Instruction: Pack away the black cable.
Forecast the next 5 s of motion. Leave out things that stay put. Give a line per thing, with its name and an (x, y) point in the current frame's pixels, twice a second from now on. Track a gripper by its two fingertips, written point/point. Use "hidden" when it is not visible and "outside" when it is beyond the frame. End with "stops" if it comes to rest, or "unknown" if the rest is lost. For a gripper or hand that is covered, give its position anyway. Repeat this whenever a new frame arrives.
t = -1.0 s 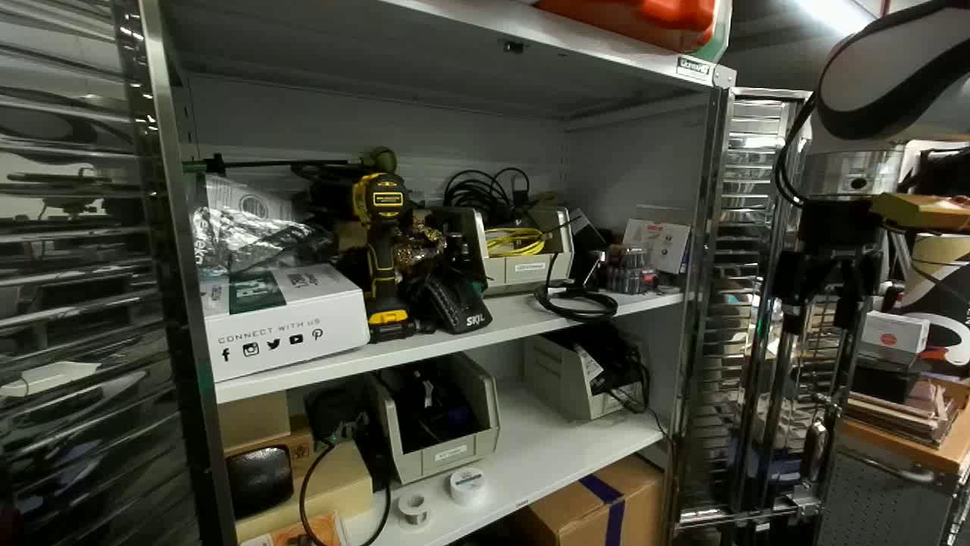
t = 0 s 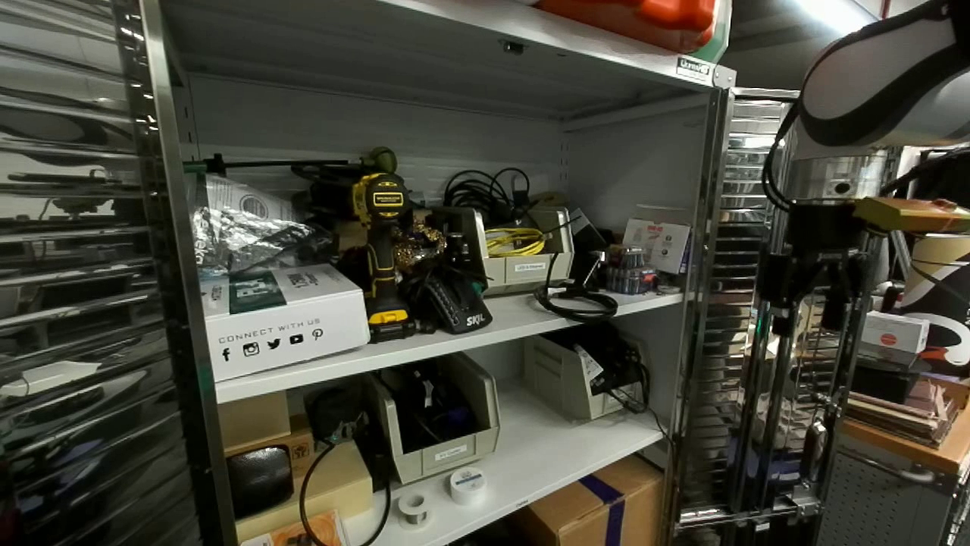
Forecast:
black coiled cable: (576, 299) (576, 299) (576, 299) (576, 299) (577, 298) (580, 296) (587, 300) (565, 263) (540, 214) (516, 202) (517, 218)
gripper: (830, 331)/(782, 337) (746, 321)/(705, 330) (673, 300)/(629, 298) (636, 305)/(592, 300) (614, 304)/(589, 301) (614, 305)/(608, 305) (624, 306)/(618, 306) (609, 271)/(603, 270) (571, 213)/(566, 212) (548, 200)/(543, 199) (545, 212)/(530, 209)

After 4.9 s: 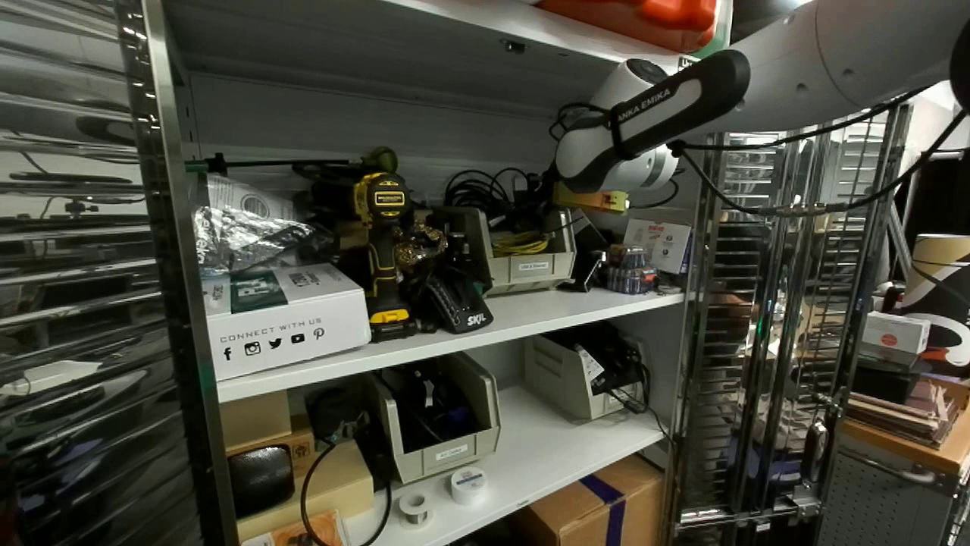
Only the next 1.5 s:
gripper: (545, 212)/(532, 210) (559, 215)/(526, 201) (642, 223)/(598, 202) (840, 233)/(775, 219)

